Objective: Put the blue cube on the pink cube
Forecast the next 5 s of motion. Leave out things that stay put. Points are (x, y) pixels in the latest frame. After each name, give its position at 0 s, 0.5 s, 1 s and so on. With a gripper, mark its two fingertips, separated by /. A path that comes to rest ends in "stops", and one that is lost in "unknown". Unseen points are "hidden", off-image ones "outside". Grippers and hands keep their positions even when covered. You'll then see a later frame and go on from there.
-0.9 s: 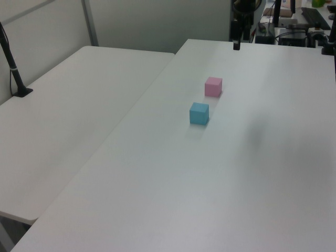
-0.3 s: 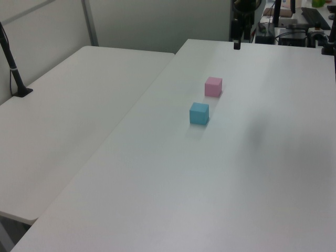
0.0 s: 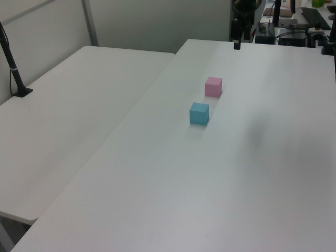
blue cube: (200, 113) (200, 113) (200, 113) (200, 113) (200, 113) (204, 93) (213, 74) (217, 74) stops
gripper: (247, 40)/(238, 49) (241, 44)/(232, 54) (218, 78)/(211, 89) (209, 104)/(203, 117) (205, 107)/(199, 120) (202, 97)/(197, 104) (219, 71)/(215, 78) (221, 73)/(217, 80) (219, 63)/(212, 74) (228, 45)/(219, 55) (239, 42)/(228, 53)

